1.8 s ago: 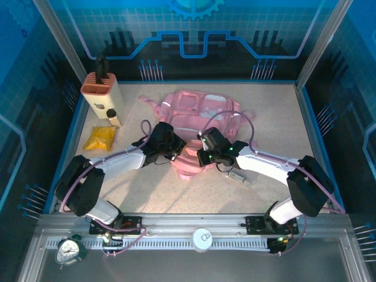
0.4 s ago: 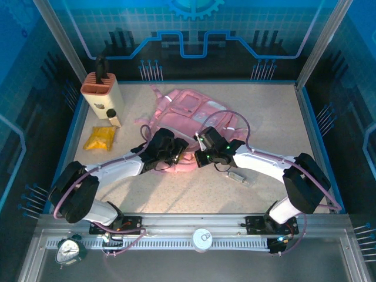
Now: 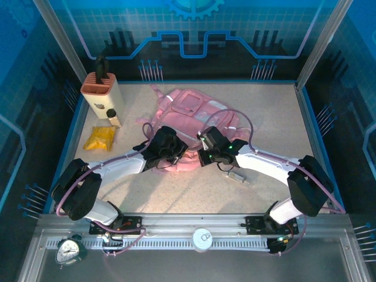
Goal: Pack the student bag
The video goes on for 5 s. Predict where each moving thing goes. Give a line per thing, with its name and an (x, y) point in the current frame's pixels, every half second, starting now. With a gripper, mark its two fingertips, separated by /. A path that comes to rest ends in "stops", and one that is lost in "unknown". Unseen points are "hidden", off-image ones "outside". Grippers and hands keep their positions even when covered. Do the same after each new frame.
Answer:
robot's left gripper: (186, 148)/(186, 148) (184, 147)/(184, 147) (178, 147)/(178, 147) (173, 146)/(174, 146) (165, 148)/(171, 143) (165, 150)/(178, 144) (168, 152)/(186, 146) (170, 155)/(191, 148) (173, 154)/(194, 147) (172, 152)/(192, 142) (170, 151)/(189, 141)
robot's right gripper: (202, 155)/(202, 155) (210, 149)/(211, 148) (215, 144)/(215, 144) (215, 143)/(215, 143) (210, 141)/(218, 140) (196, 134)/(206, 134) (194, 135)/(197, 135) (196, 134)/(196, 134) (195, 132)/(195, 132) stops

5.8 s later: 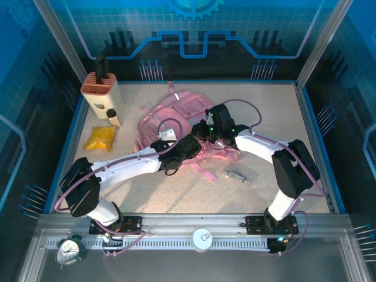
robot's left gripper: (166, 155)/(186, 146) (168, 151)/(188, 141) (167, 149)/(186, 138) (159, 155)/(177, 144) (166, 151)/(186, 141) (168, 150)/(186, 139) (170, 149)/(184, 140) (176, 147)/(183, 143) (181, 145)/(181, 145) (169, 146)/(169, 146) (185, 149)/(185, 149)
robot's right gripper: (191, 132)/(191, 132) (191, 131)/(191, 131) (190, 130)/(190, 130) (190, 129)/(190, 130) (190, 129)/(190, 129) (190, 129)/(190, 130) (190, 130)/(190, 130) (190, 130)/(190, 130) (190, 129)/(190, 130) (194, 129)/(194, 129) (197, 115)/(199, 118)

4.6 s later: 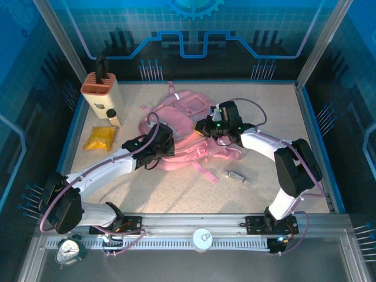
pink backpack: (183, 130) (183, 133) (184, 136) (184, 136) (190, 137) (186, 129) stops
robot's left gripper: (169, 146)/(169, 146) (191, 151)/(191, 151) (196, 150)/(197, 150) (196, 151)/(197, 151) (179, 148)/(179, 148) (186, 149)/(186, 149) (196, 148)/(196, 148) (197, 148)/(197, 148) (194, 148)/(194, 148) (175, 145)/(176, 145) (175, 155)/(185, 155)
robot's right gripper: (194, 128)/(194, 128) (198, 110)/(203, 114) (202, 136)/(209, 140) (198, 141)/(200, 143) (209, 137)/(209, 137) (210, 118)/(214, 120) (209, 132)/(217, 137) (202, 132)/(208, 137) (205, 135)/(206, 135) (205, 133)/(206, 133) (216, 145)/(228, 148)

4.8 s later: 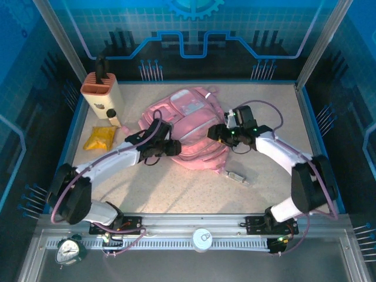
small clear plastic case: (239, 178) (239, 178) hidden hidden hidden hidden hidden hidden (230, 154) (224, 149) (218, 145)
robot's left gripper: (170, 148)/(178, 148) (190, 167)/(200, 166) (192, 166)/(202, 165) (189, 164)/(199, 162) (186, 163)/(197, 162) (186, 163)/(197, 161) (184, 158)/(196, 157) (184, 138)/(198, 142) (189, 136)/(201, 145) (188, 134)/(198, 140) (192, 132)/(193, 133)
robot's right gripper: (208, 135)/(216, 139) (228, 170)/(243, 174) (223, 181)/(237, 185) (218, 179)/(236, 179) (222, 191)/(238, 188) (227, 190)/(238, 188) (231, 185)/(240, 184) (232, 174)/(240, 174) (230, 168)/(239, 168) (228, 166)/(236, 166) (219, 159)/(226, 159)

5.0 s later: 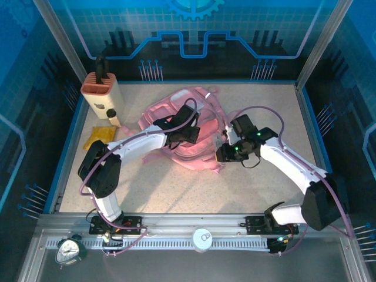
pink backpack: (187, 127) (193, 132) stops
small clear plastic case: (218, 145) (219, 131) hidden (209, 129) hidden hidden hidden hidden hidden hidden hidden
robot's left gripper: (192, 133)/(193, 133) (201, 132)/(202, 131) (203, 131)/(204, 131) (204, 132)/(204, 131) (202, 135)/(206, 133) (182, 149)/(190, 144) (182, 151)/(187, 146) (184, 148)/(185, 148) (184, 148)/(184, 147) (183, 147)/(184, 147) (181, 145)/(181, 145)
robot's right gripper: (219, 159)/(226, 158) (216, 141)/(223, 142) (208, 134)/(218, 137) (207, 136)/(211, 138) (210, 135)/(215, 137) (215, 146)/(225, 147) (203, 160)/(213, 159) (191, 159)/(201, 160) (191, 159)/(197, 160) (196, 159)/(196, 159) (208, 156)/(209, 156)

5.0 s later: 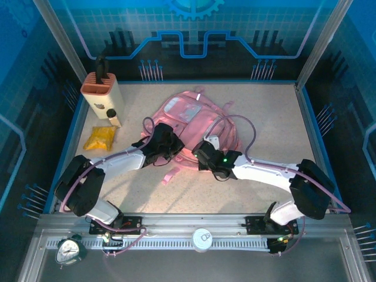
pink backpack: (195, 132) (194, 133) (204, 143) (203, 143) (197, 142) (192, 139) (194, 134) stops
robot's left gripper: (182, 145)/(182, 145) (178, 142)/(178, 142) (173, 135)/(178, 131) (183, 154)/(187, 149) (176, 147)/(176, 147) (166, 143)/(166, 142) (166, 135)/(166, 135) (155, 132)/(163, 128) (111, 141)/(131, 133) (117, 138)/(136, 135) (121, 133)/(140, 131)
robot's right gripper: (207, 157)/(208, 157) (208, 158)/(208, 158) (193, 164)/(193, 164) (193, 165)/(193, 165) (205, 162)/(206, 162) (216, 155)/(216, 155) (216, 150)/(216, 150) (219, 149)/(227, 146) (258, 133)/(279, 139) (249, 135)/(269, 135) (243, 134)/(263, 131)

